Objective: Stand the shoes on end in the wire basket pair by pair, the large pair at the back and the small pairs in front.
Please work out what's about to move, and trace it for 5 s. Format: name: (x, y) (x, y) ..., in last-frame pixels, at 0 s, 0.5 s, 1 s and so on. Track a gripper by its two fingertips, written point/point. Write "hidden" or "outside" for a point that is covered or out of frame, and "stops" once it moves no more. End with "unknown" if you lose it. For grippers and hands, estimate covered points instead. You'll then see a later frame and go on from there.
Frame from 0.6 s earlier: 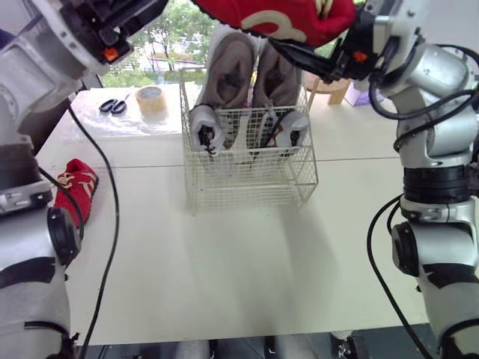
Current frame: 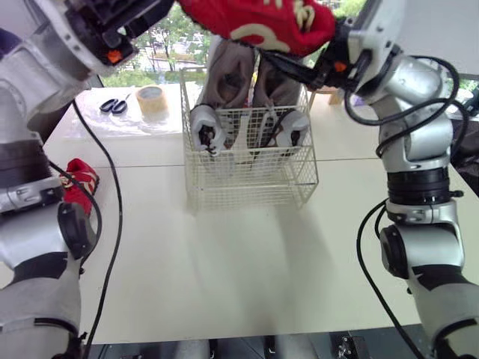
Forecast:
small red sneaker: (256, 19) hidden hidden (217, 15) (222, 17) (254, 52) (303, 108) (293, 144) (274, 168) stops
left gripper: outside outside outside (177, 0)/(166, 0) (182, 2)/(169, 4) (185, 57)/(169, 59) (184, 147)/(165, 146) (164, 157)/(138, 156) (133, 148)/(108, 147) (90, 151)/(91, 144) (75, 172)/(95, 158)
right gripper: (259, 51)/(278, 11) (265, 30)/(273, 16) (270, 8)/(267, 21) (280, 0)/(266, 9) (280, 0)/(268, 2) (293, 36)/(289, 35) (321, 97)/(321, 87) (314, 128)/(315, 104) (305, 143)/(304, 105) (316, 142)/(307, 97) (299, 186)/(286, 134)

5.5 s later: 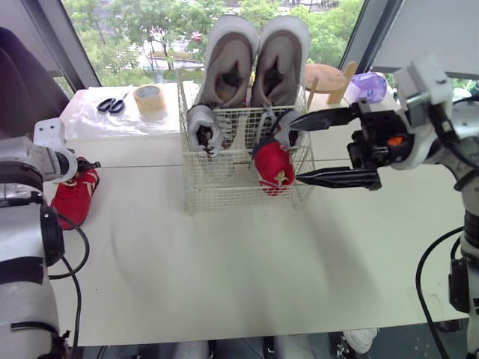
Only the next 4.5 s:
small red sneaker: (74, 195) (57, 154) (75, 210) (79, 216) (80, 216) (106, 98) (170, 111) (196, 128) (197, 148) (198, 168)
left gripper: (81, 171)/(100, 165) (46, 126)/(58, 115) (72, 179)/(83, 171) (82, 190)/(113, 181) (96, 194)/(103, 188) (100, 67)/(93, 60) (172, 80)/(160, 79) (203, 107)/(189, 108) (206, 143)/(192, 143) (210, 180)/(195, 178)
right gripper: (295, 177)/(288, 125) (291, 171)/(284, 121) (280, 168)/(272, 123) (282, 165)/(276, 120) (284, 162)/(282, 117) (296, 156)/(295, 114) (303, 149)/(306, 109) (308, 148)/(312, 110) (311, 151)/(315, 115) (314, 154)/(318, 120)

